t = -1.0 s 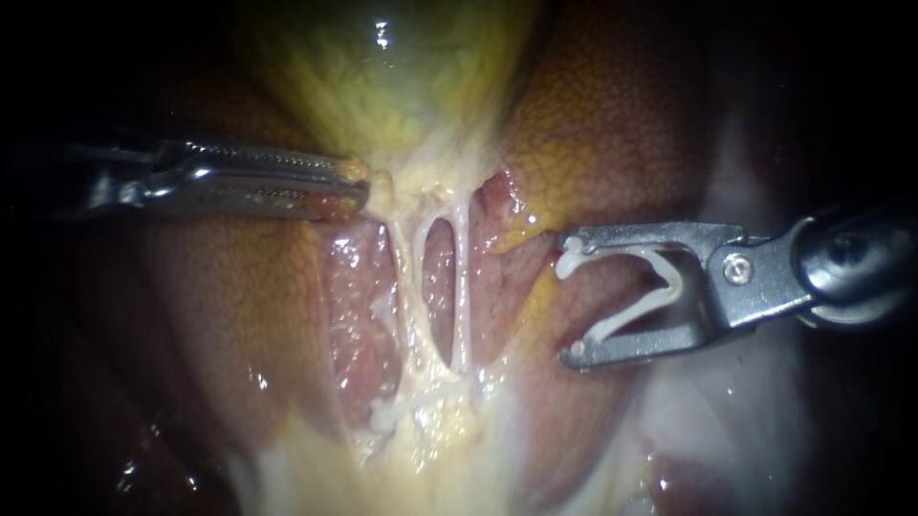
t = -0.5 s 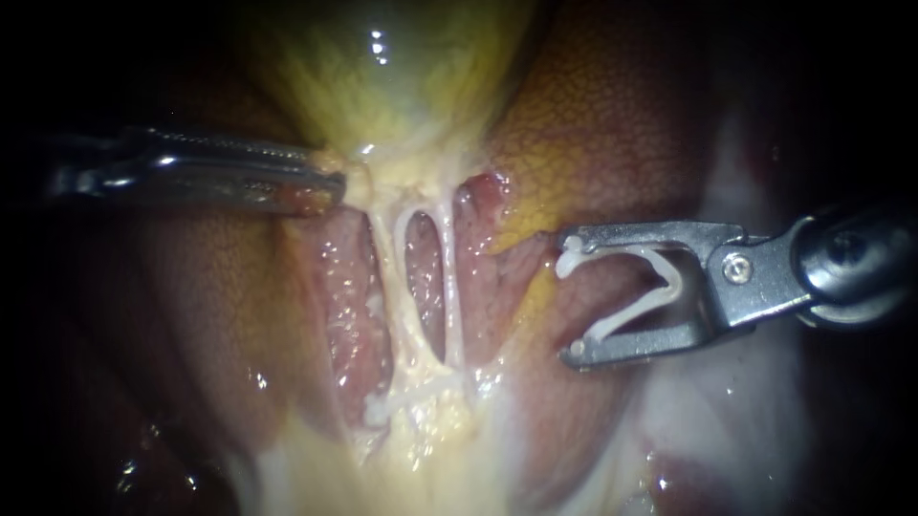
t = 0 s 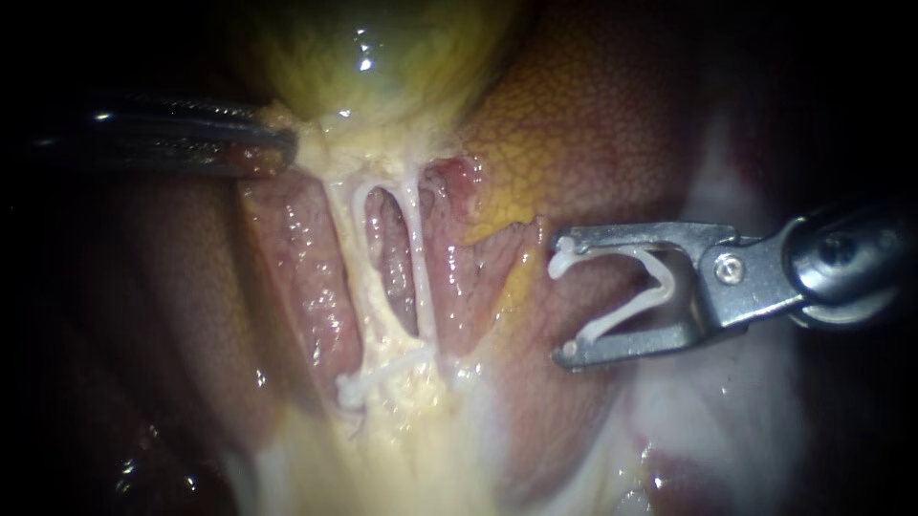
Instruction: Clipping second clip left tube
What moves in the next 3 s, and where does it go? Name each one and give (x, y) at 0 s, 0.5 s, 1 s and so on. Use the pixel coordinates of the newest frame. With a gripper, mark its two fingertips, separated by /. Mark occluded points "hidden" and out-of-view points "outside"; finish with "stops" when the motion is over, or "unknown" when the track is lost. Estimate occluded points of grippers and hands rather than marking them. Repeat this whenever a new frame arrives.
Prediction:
white surgical clip: (612, 295) (544, 300) (502, 303) (478, 305) (454, 306) (419, 329) (377, 367)
right gripper: (552, 241)/(556, 357) (483, 254)/(492, 370) (442, 263)/(454, 374) (420, 269)/(435, 372) (399, 274)/(415, 369) (363, 299)/(386, 394) (317, 337)/(350, 436)

